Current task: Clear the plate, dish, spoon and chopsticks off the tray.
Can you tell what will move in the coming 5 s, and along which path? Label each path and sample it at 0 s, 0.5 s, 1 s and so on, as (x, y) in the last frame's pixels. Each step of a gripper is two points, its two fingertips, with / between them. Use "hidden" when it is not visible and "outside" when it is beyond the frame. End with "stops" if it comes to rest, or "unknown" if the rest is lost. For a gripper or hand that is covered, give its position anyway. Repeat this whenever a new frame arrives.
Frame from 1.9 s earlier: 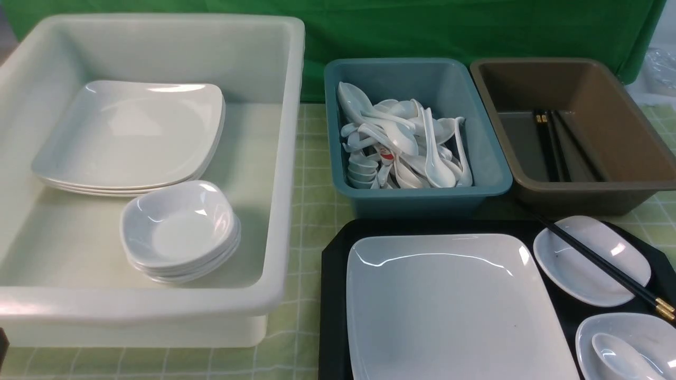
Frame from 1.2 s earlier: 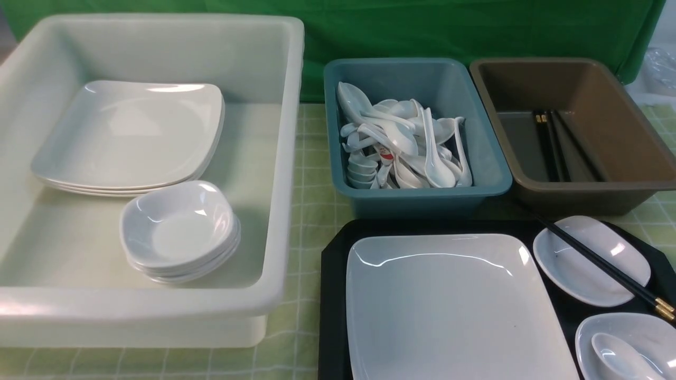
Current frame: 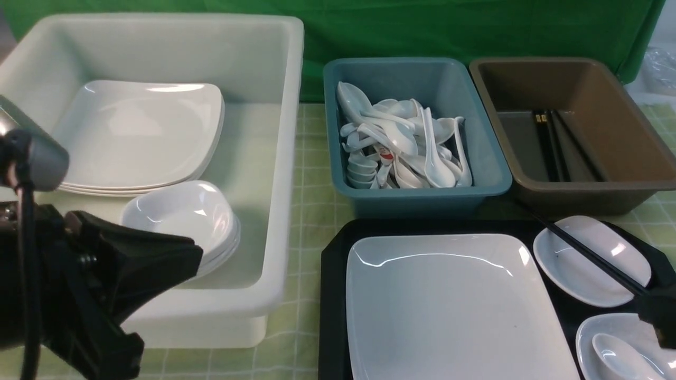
black gold-tipped chopsticks: (606, 267) (606, 267) (606, 267) (600, 248) (607, 207) (588, 138) (579, 134) (572, 155) (564, 160) stops
brown plastic bin: (576, 133) (576, 133) (576, 133) (585, 135) (593, 136) (593, 136) (593, 136) (587, 137) (580, 137) stops
robot's left gripper: (188, 256)/(190, 257) (124, 278)/(126, 281) (106, 278)/(108, 281) (103, 270)/(105, 273) (77, 210)/(80, 213) (69, 194)/(71, 197) (68, 194)/(71, 197) (69, 194)/(71, 197) (69, 194)/(72, 197) (71, 195)/(74, 198) (103, 203)/(105, 206)
robot's right gripper: (645, 305)/(665, 299) (622, 268)/(654, 258) (590, 270)/(622, 258) (604, 279)/(611, 275) (581, 204)/(589, 198) (588, 91)/(597, 91) (546, 113)/(569, 114) (532, 134)/(534, 134) (513, 119)/(516, 119) (602, 137)/(605, 137) (655, 377)/outside

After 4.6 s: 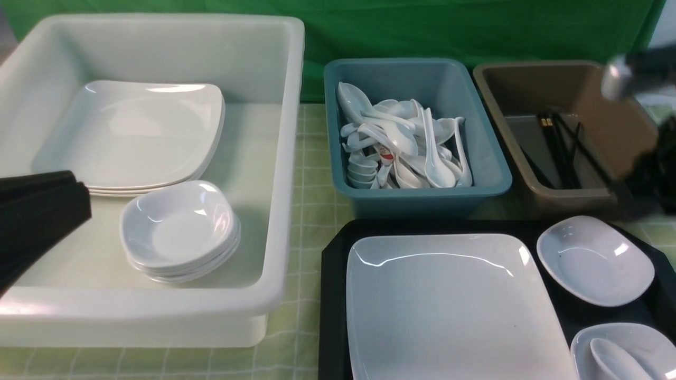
white soup spoon: (624, 369) (624, 369) (629, 371) (597, 311) (511, 159) (428, 127) (429, 140) stops
robot's left gripper: (77, 195)/(79, 198) (104, 207)/(107, 209) (106, 210)/(108, 212) (105, 208)/(108, 211) (82, 161)/(85, 164) (78, 158)/(81, 160) (80, 173)/(83, 175) (81, 174)/(84, 176) (83, 177)/(86, 179) (86, 183)/(89, 186) (12, 159)/(15, 161)
robot's right gripper: (625, 216)/(630, 214) outside outside outside (508, 191)/(526, 184) (420, 122)/(446, 122) (562, 250)/(589, 231) outside outside outside (482, 251)/(487, 245)

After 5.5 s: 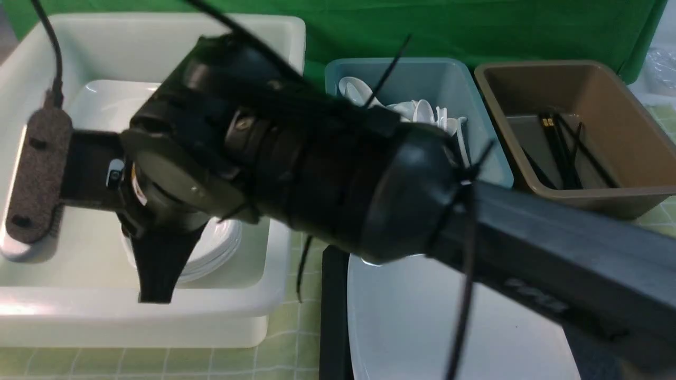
small white dish: (177, 198) (176, 206) (174, 220) stops
small white dish: hidden (596, 262) (596, 262) (596, 262) (598, 261) (560, 245) (336, 171) (178, 163) (171, 202) (174, 217) (174, 217)
robot's left gripper: outside outside outside (2, 208)/(5, 211) (20, 190)/(23, 193) (21, 190)/(24, 192) outside outside outside outside/(2, 228) (321, 329)/(322, 332)
robot's right gripper: (153, 222)/(155, 215) (161, 234)/(163, 220) (201, 246)/(209, 198) (461, 201)/(473, 182) (578, 309)/(605, 278) (589, 311)/(597, 299) (422, 169)/(426, 163) (138, 199)/(140, 193) (161, 238)/(168, 212) (224, 126)/(241, 97) (605, 226)/(607, 224)

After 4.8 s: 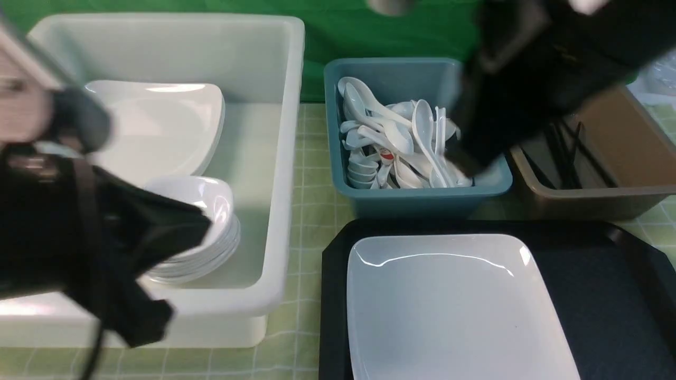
large white square plate: (455, 317) (455, 317) (455, 317) (456, 316) (435, 291) (324, 175) (213, 59) (154, 46) (128, 101) (125, 124) (127, 129)
robot's left gripper: (205, 230)/(207, 232) outside outside outside outside (424, 358)/(423, 363) (257, 58)/(259, 63) (143, 114)/(145, 116) (161, 136)/(162, 138) (179, 146)/(191, 160) (177, 136)/(196, 159)
robot's right gripper: (477, 126)/(479, 124) (674, 326)/outside outside outside outside outside outside (666, 132)/(669, 130) (639, 168)/(641, 166) (619, 213)/(621, 211) (612, 229)/(615, 227)

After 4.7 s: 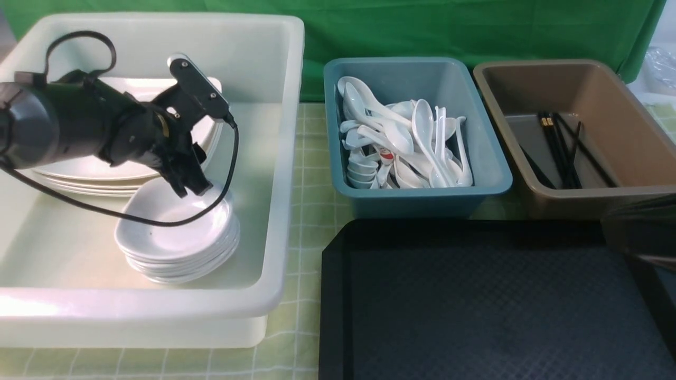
robot's left gripper: (180, 145)/(194, 162) (169, 106)/(197, 136) (229, 24)/(241, 31) (158, 154)/(159, 155) (183, 319)/(184, 320) (176, 379)/(177, 379) (176, 378)/(177, 379) (176, 378)/(177, 378) (111, 298)/(112, 298) (11, 342)/(12, 342) (6, 339)/(8, 339)
robot's right gripper: (615, 225)/(617, 223) (612, 229)/(615, 226) (616, 217)/(621, 213) (615, 218)/(623, 211) (654, 188)/(667, 181) outside outside outside outside outside outside

